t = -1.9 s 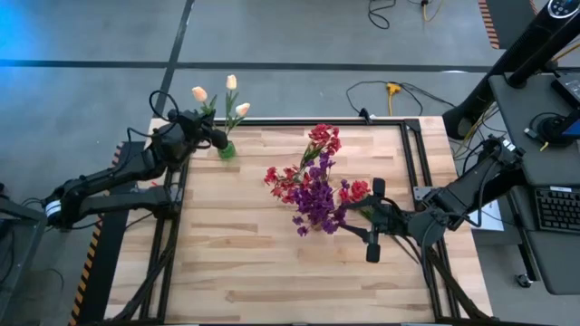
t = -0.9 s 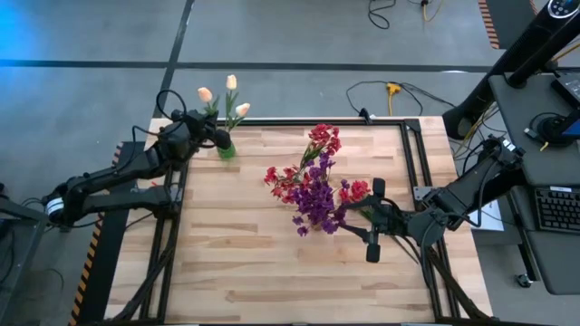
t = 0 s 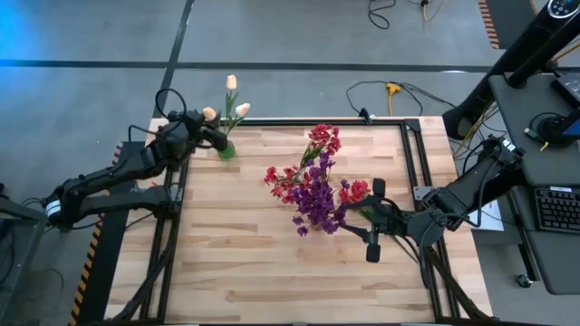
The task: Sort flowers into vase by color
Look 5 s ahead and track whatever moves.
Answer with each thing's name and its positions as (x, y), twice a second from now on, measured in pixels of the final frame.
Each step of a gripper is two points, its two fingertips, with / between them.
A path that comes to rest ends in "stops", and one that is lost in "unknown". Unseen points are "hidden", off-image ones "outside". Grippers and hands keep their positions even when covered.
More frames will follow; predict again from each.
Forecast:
cream tulip: (216, 126) (215, 129) (213, 133) (212, 138) (213, 143) (217, 146) (220, 149) stops
robot's left gripper: (211, 111)/(217, 114) (205, 115)/(215, 119) (200, 119)/(212, 125) (200, 122)/(215, 133) (193, 127)/(210, 140) (190, 124)/(207, 137) (189, 115)/(206, 129) (210, 128)/(220, 142) (226, 139)/(235, 156) (236, 150)/(243, 167) (235, 148)/(242, 168)
robot's right gripper: (338, 223)/(340, 208) (338, 223)/(340, 208) (338, 223)/(340, 208) (338, 223)/(340, 208) (338, 223)/(340, 208) (338, 223)/(340, 208) (345, 219)/(348, 206) (370, 221)/(376, 211) (379, 228)/(386, 221) (376, 226)/(383, 219) (371, 226)/(380, 216)

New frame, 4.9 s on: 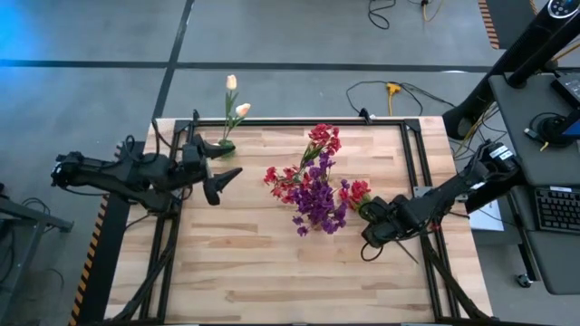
pink-red flower bunch: (367, 207) (367, 207) (366, 207) (365, 196) (364, 160) (361, 124) (349, 124) (360, 169) (362, 253) (354, 304) (347, 317)
robot's left gripper: (236, 149)/(242, 168) (239, 151)/(246, 172) (245, 153)/(252, 174) (245, 153)/(251, 174) (243, 149)/(250, 171) (244, 153)/(248, 177) (251, 167)/(251, 193) (252, 184)/(249, 212) (263, 212)/(257, 241) (291, 259)/(284, 288) (313, 269)/(308, 299)
robot's right gripper: (373, 225)/(382, 216) (374, 223)/(382, 214) (372, 222)/(377, 218) (372, 217)/(372, 216) (373, 177)/(374, 177) (370, 139)/(371, 138) (368, 133)/(369, 132) (362, 173)/(363, 171) (364, 249)/(363, 247) (351, 297)/(351, 295) (336, 318)/(335, 316)

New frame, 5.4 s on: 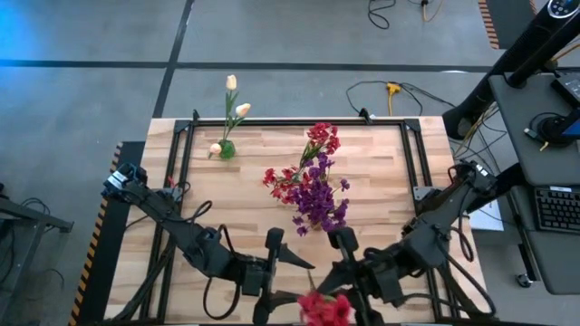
pink-red flower bunch: (324, 309) (301, 298) (299, 295) (275, 276) (248, 238) (234, 202) (240, 186) (248, 184) (260, 181) (267, 179) (270, 177)
robot's left gripper: (314, 270)/(309, 298) (314, 270)/(313, 285) (314, 277)/(314, 278) (300, 267)/(300, 268) (272, 242)/(272, 242) (268, 208)/(268, 208) (274, 202)/(274, 202) (275, 196)/(275, 196) (278, 206)/(278, 206) (288, 184)/(288, 184) (289, 181)/(289, 181)
robot's right gripper: (317, 304)/(317, 302) (300, 287)/(299, 285) (299, 288)/(297, 281) (314, 268)/(310, 246) (329, 257)/(324, 235) (338, 206)/(338, 186) (343, 184)/(345, 167) (343, 175)/(346, 161) stops

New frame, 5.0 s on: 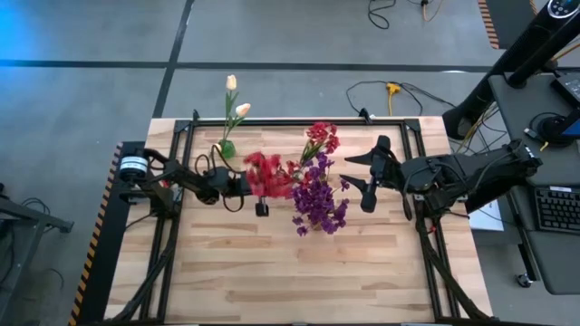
pink-red flower bunch: (270, 177) (269, 176) (277, 175) (278, 175) (280, 175) (282, 176) (283, 177) (279, 177) (269, 177) (260, 185) (255, 191)
small red flower sprig: (287, 180) (287, 180) (291, 178) (292, 177) (292, 175) (293, 174) (293, 172) (295, 167) (299, 159) (301, 158) (300, 166)

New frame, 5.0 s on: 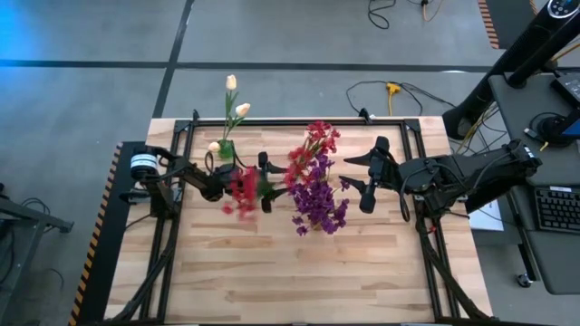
small red flower sprig: (300, 166) (291, 172) (285, 177) stops
robot's left gripper: (292, 172)/(293, 187) (290, 173)/(292, 188) (283, 175)/(285, 190) (275, 175)/(276, 191) (277, 177)/(278, 190) (277, 180)/(277, 187) (282, 181)/(282, 185) (288, 181)/(288, 185) stops
robot's right gripper: (339, 175)/(343, 161) (339, 175)/(343, 161) (339, 175)/(343, 161) (339, 175)/(343, 161) (339, 175)/(343, 161) (339, 175)/(343, 161) (353, 171)/(359, 159) (359, 171)/(366, 160) (361, 176)/(368, 166) (346, 190)/(352, 181) (330, 190)/(334, 180)

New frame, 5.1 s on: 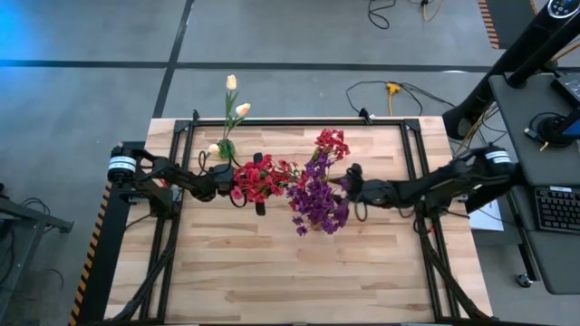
robot's left gripper: (288, 179)/(288, 184) (288, 180)/(288, 184) (291, 180)/(292, 185) (290, 178)/(291, 187) (289, 176)/(290, 193) (283, 179)/(285, 195) (277, 183)/(279, 199) (273, 188)/(275, 204) (272, 198)/(271, 213) (253, 209)/(253, 222) (238, 225)/(239, 237)
robot's right gripper: (324, 191)/(328, 181) (317, 191)/(319, 181) (320, 186)/(323, 175) (335, 179)/(339, 170) (344, 180)/(348, 171) stops

